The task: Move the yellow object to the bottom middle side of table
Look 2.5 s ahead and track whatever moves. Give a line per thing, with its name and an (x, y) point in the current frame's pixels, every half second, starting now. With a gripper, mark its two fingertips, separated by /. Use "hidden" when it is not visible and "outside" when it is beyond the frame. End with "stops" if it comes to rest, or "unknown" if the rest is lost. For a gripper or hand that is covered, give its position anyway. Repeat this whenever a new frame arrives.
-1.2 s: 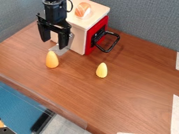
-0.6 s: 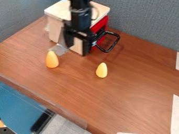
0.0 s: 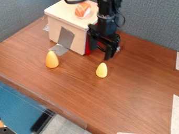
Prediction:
yellow toy corn piece: (102, 71) (102, 71) (103, 72) (93, 69) (74, 79) (65, 85)
robot gripper: (93, 50)/(107, 59) (99, 62)/(111, 71) (99, 67)/(108, 75) (90, 66)/(97, 71) (70, 74)/(77, 81) (59, 79)/(68, 88)

